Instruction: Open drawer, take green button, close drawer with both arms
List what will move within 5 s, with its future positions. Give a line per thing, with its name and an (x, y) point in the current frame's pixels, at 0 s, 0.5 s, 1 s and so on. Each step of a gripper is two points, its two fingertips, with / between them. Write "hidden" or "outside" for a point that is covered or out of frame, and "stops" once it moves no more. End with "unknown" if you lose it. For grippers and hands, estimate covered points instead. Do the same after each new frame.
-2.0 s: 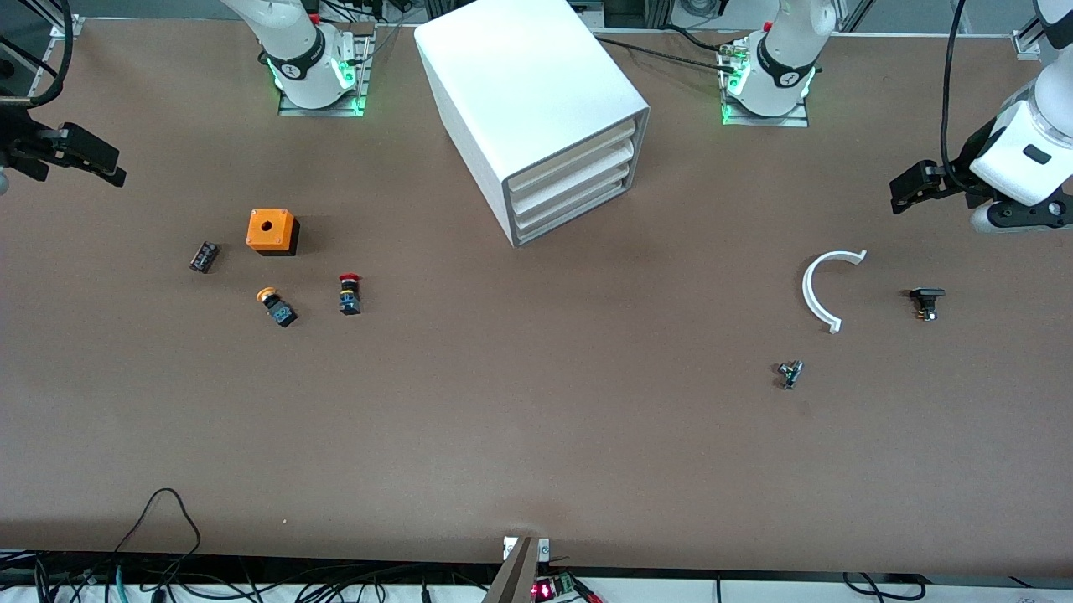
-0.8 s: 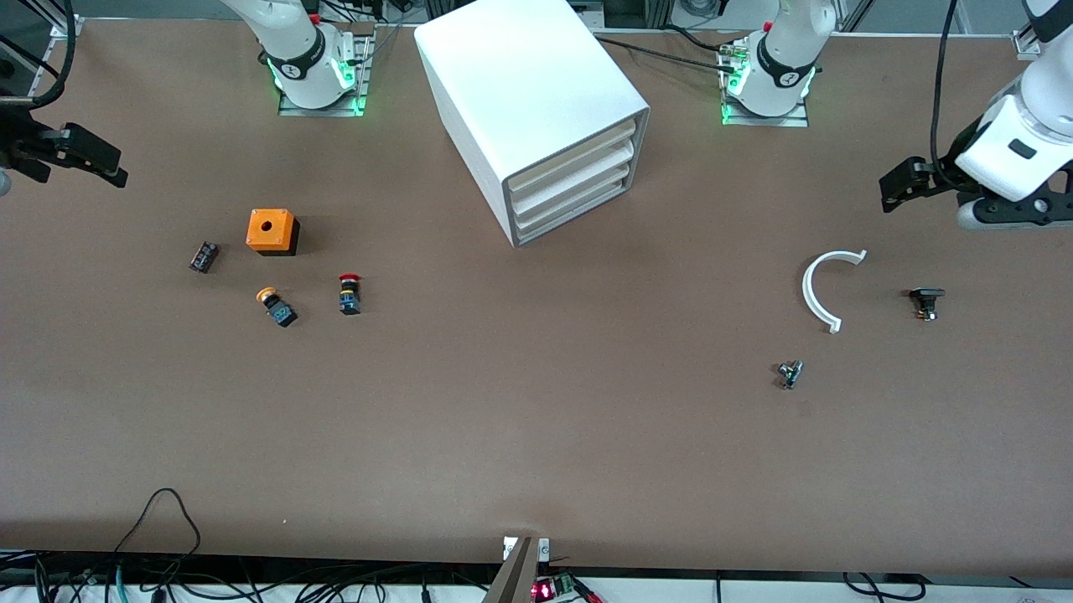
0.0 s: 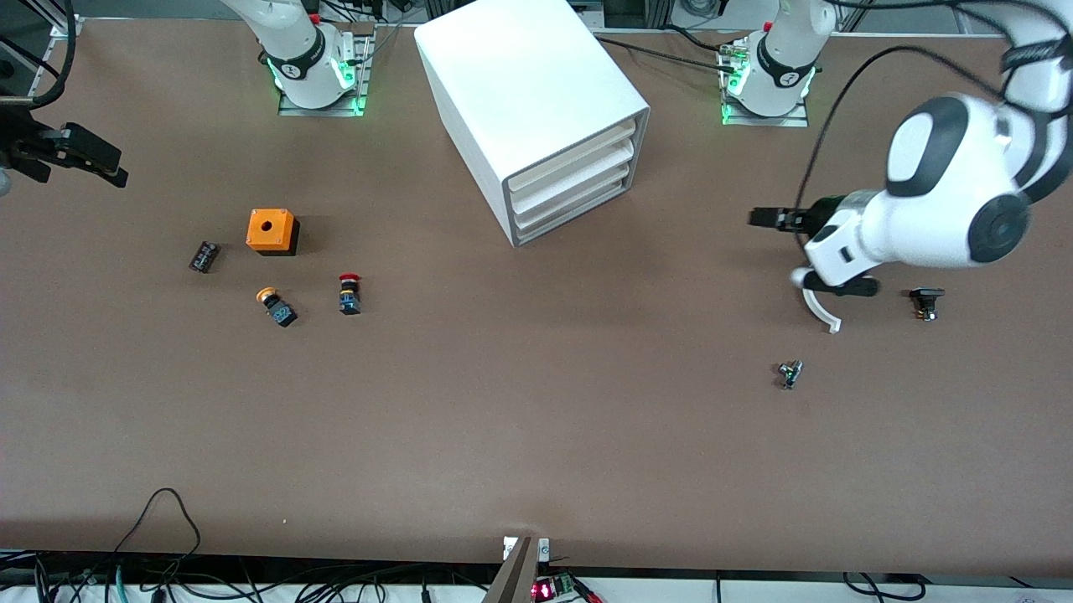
white bottom drawer: (547, 171) (547, 171) (547, 171) (556, 182) (578, 207) (595, 227) stops
robot's left gripper: (752, 218)/(798, 225) (640, 217)/(669, 227) (599, 196)/(625, 207) (575, 183)/(596, 191) (595, 214)/(607, 219) (626, 268)/(637, 271) (708, 319)/(734, 324) (843, 271)/(891, 290) (922, 215)/(990, 217) (911, 214)/(977, 211) (909, 213)/(975, 209)
robot's right gripper: (50, 176)/(121, 181) (50, 176)/(122, 181) (74, 183)/(144, 185) (130, 214)/(198, 210) (183, 242)/(244, 235) (234, 242)/(294, 229) (336, 247)/(391, 221) (441, 252)/(484, 214) (524, 281)/(549, 234) (570, 279)/(573, 231) (585, 272)/(578, 227)

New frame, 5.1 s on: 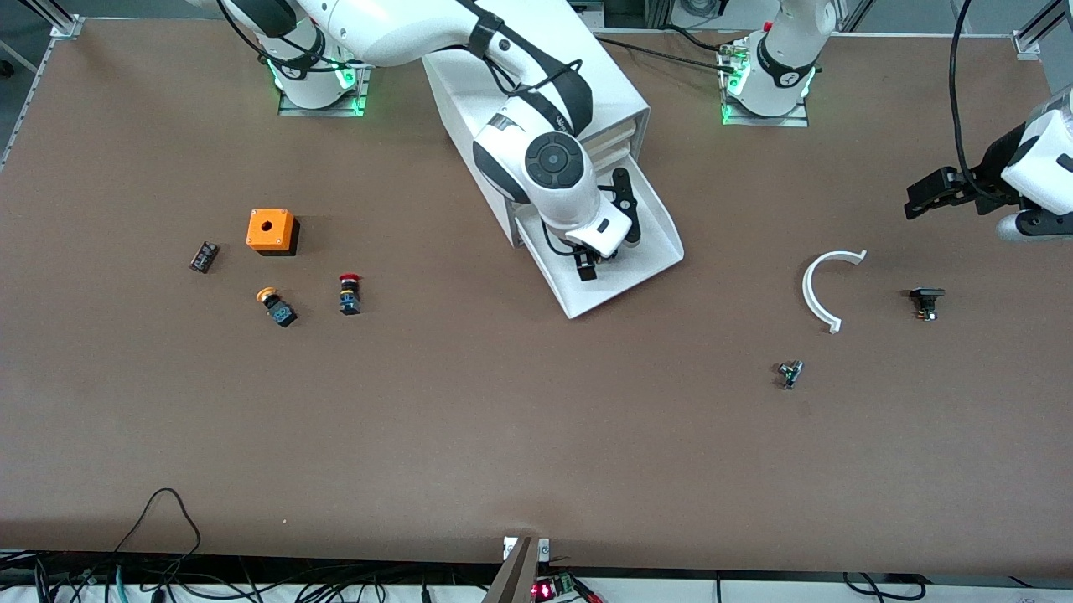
white bottom drawer: (597, 235) (597, 235) (597, 235) (597, 235) (597, 235) (597, 235) (597, 235) (596, 233) (584, 216) (559, 185) (547, 171)
green push button: (595, 251) (595, 251) (595, 250) (591, 248) (572, 267) hidden hidden hidden (402, 342) stops
robot's left gripper: (909, 213)/(975, 209) (910, 214)/(976, 210) (910, 215)/(976, 211) (910, 215)/(976, 211) (910, 219)/(976, 215) (811, 293)/(863, 280) (707, 327)/(745, 308) (662, 303)/(700, 288) (625, 272)/(666, 263) (595, 221)/(637, 220) (585, 198)/(628, 199)
robot's right gripper: (587, 270)/(580, 226) (593, 268)/(584, 225) (595, 266)/(585, 227) (596, 257)/(591, 240) (603, 259)/(598, 241) (510, 324)/(516, 303) (449, 342)/(462, 325) (394, 356)/(409, 342) (387, 353)/(410, 338) (360, 354)/(407, 334) (316, 327)/(370, 309)

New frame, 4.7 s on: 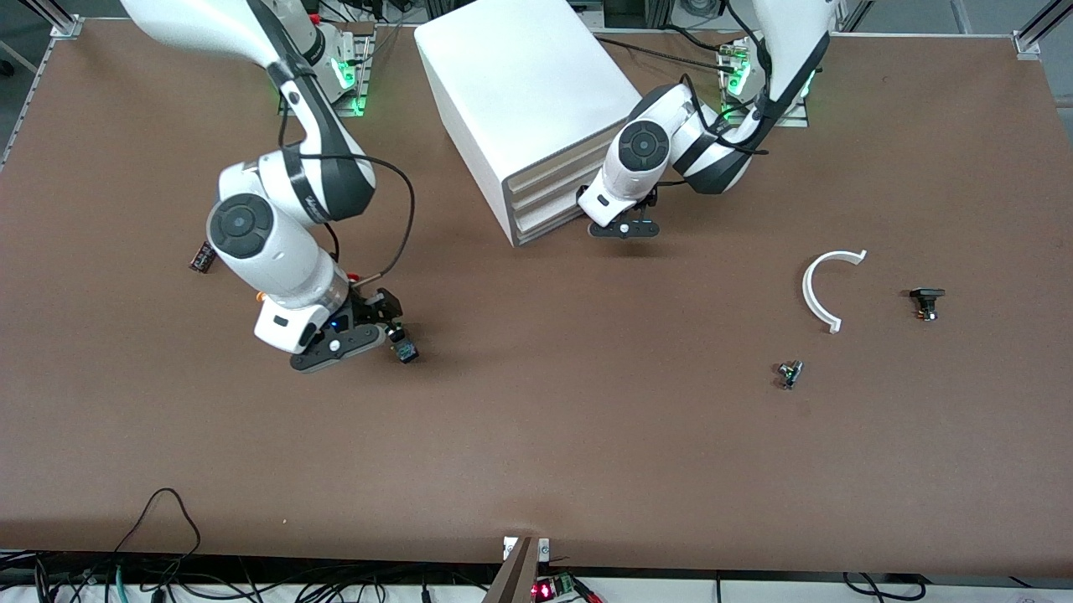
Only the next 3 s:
robot's left gripper: (590, 206)/(632, 206) (586, 207)/(629, 207) (681, 269)/(733, 264) (833, 228)/(900, 234) (890, 193)/(966, 197) stops
robot's right gripper: (340, 346)/(389, 327) (296, 298)/(354, 288) (149, 249)/(213, 255) (45, 198)/(115, 208) (11, 194)/(83, 199) (34, 194)/(105, 196) (46, 173)/(116, 177)

